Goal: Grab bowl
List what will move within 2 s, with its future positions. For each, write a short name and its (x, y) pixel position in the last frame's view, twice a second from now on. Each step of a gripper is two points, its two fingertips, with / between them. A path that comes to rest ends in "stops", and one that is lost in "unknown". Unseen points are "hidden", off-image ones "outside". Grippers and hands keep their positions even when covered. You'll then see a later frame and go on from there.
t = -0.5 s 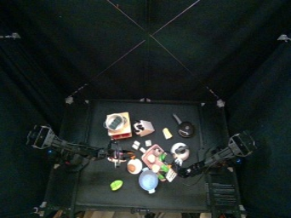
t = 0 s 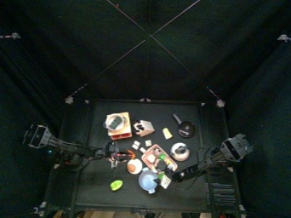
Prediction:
robot's right gripper: (153, 180)/(157, 171) (150, 178)/(154, 170) (150, 177)/(153, 172) (150, 176)/(151, 174) (150, 176)/(151, 174)

